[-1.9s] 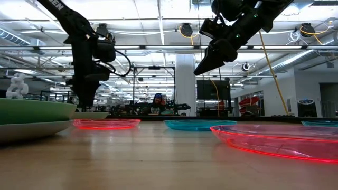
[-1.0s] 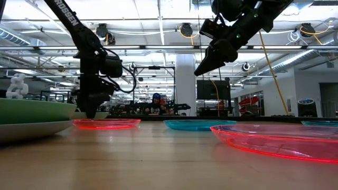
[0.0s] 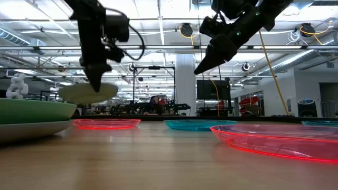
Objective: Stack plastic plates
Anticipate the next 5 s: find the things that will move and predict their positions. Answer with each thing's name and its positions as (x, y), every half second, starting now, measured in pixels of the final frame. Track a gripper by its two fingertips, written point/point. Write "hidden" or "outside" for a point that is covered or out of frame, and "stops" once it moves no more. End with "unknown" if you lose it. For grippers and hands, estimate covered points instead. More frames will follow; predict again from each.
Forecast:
pale green plate: (88, 93) (84, 63) (64, 54) (42, 58) (19, 61) (7, 65) (11, 91) (12, 96) stops
robot's left gripper: (98, 91)/(98, 91) (94, 49)/(94, 49) (39, 17)/(38, 16) outside outside outside outside outside (91, 42)/(84, 46) (106, 48)/(103, 54) (120, 28)/(122, 30)
robot's right gripper: (194, 74)/(194, 74) (195, 74)/(195, 74) (193, 72)/(193, 72) (188, 66)/(188, 66) (188, 65)/(188, 65) (188, 65)/(188, 65) (188, 65)/(188, 65) (188, 65)/(188, 65) (191, 69)/(192, 70) (206, 83)/(209, 85) (200, 88)/(204, 92)

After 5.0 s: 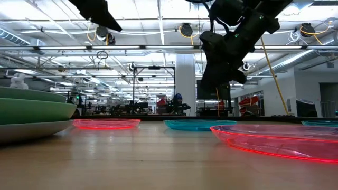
translucent teal plate: (200, 125) (200, 125) (200, 125) (200, 125) (194, 125) (192, 123) (187, 120) (183, 116) (150, 83) (104, 61) (63, 64)
robot's left gripper: (120, 28)/(122, 30) (120, 31)/(122, 33) (116, 37)/(118, 38) (112, 40)/(115, 41) (109, 41)/(112, 42) (109, 41)/(112, 42) (109, 41)/(112, 42) (109, 41)/(112, 42) (109, 41)/(111, 42) (107, 38)/(110, 40) (104, 33)/(107, 36)
robot's right gripper: (200, 88)/(204, 92) (233, 108)/(238, 109) (223, 109)/(228, 110) (215, 120)/(220, 121) (211, 124)/(215, 126) (204, 128)/(208, 129) (204, 128)/(205, 128) (199, 109)/(199, 109) (170, 81)/(170, 81) (132, 62)/(132, 62) (97, 69)/(97, 69)

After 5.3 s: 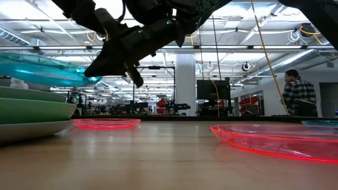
translucent teal plate: (41, 70) (39, 82) hidden hidden hidden hidden hidden hidden hidden hidden hidden
robot's left gripper: (103, 31)/(106, 33) (103, 31)/(106, 33) (103, 31)/(106, 33) (103, 32)/(106, 34) (104, 34)/(107, 35) (108, 35)/(112, 34) (116, 44)/(121, 41) (121, 74)/(125, 72) (109, 99)/(109, 98) (108, 100)/(107, 100) (112, 99)/(111, 99)
robot's right gripper: (84, 74)/(84, 75) (85, 77)/(86, 78) (83, 75)/(88, 80) (98, 68)/(104, 74) (176, 86)/(176, 86) (211, 75)/(209, 75) (223, 16)/(221, 18) (242, 21)/(240, 23) (244, 44)/(242, 46) (243, 48)/(241, 50) (243, 48)/(241, 50)

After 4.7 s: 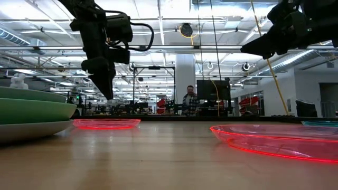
translucent pink plate: (106, 123) (106, 123) (106, 123) (107, 123) (109, 123) (109, 123) (110, 123) (110, 122) (111, 117) (112, 111) (114, 111)
robot's left gripper: (111, 99)/(109, 99) (114, 99)/(113, 100) (112, 111)/(111, 112) (109, 123)/(107, 124) (111, 123)/(110, 124) (111, 123)/(110, 124) (116, 117)/(115, 118) (118, 115)/(118, 116) (119, 115)/(119, 116) (117, 125)/(117, 126) (117, 125)/(117, 126)

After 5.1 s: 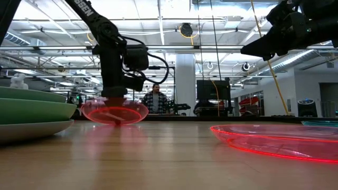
translucent pink plate: (115, 111) (116, 108) (119, 117) (125, 123) (130, 124) stops
robot's left gripper: (117, 125)/(117, 126) (118, 124)/(118, 125) (116, 124)/(116, 125) (129, 107)/(129, 107) (137, 79)/(137, 79) (149, 66)/(149, 66) (125, 81)/(125, 81) (122, 88)/(122, 88) (123, 89)/(123, 89) (122, 90)/(124, 89) (125, 96)/(128, 97)

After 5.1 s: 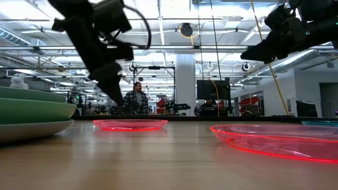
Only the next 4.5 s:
translucent pink plate: (130, 125) (130, 125) (130, 125) (131, 125) (132, 125) (132, 125) (133, 124) (134, 107) (134, 68) (134, 30)
robot's left gripper: (121, 103)/(123, 105) (117, 113)/(119, 116) (118, 115)/(121, 118) (120, 121)/(124, 123) (121, 124)/(124, 126) (120, 125)/(122, 126) (122, 118)/(123, 118) (124, 116)/(124, 116) (130, 82)/(130, 82) (126, 42)/(126, 42)

